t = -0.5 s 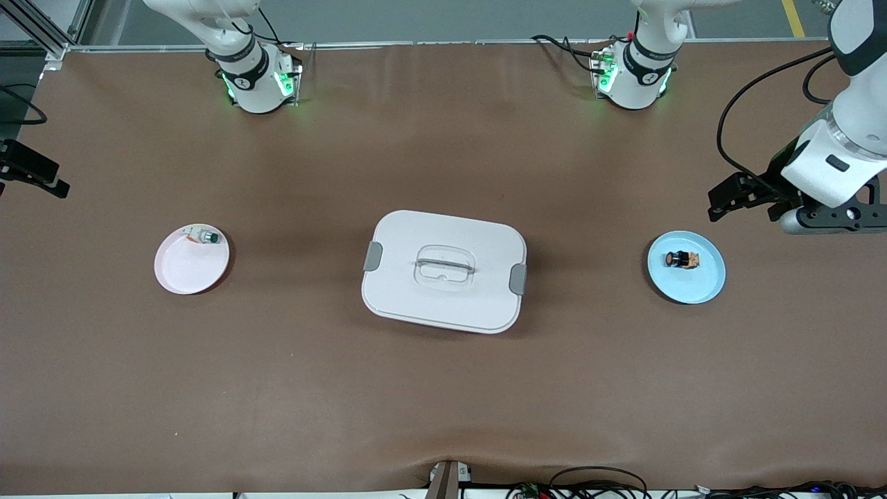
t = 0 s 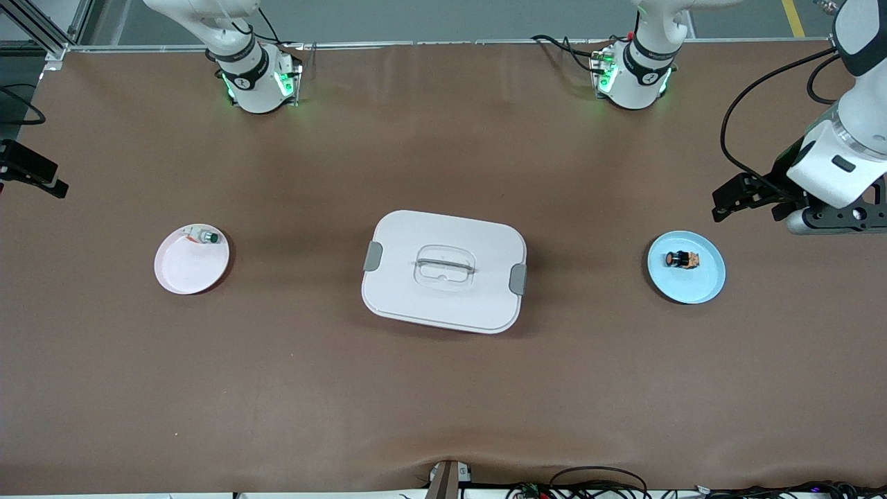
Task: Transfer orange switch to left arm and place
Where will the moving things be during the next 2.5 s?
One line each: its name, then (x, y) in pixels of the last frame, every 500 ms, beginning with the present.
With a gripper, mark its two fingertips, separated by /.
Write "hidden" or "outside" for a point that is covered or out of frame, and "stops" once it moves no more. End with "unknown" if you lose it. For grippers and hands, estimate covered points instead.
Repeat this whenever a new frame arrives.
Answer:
robot's left gripper: (717, 217)/(772, 216) (726, 209)/(782, 208) (738, 193)/(795, 191) stops

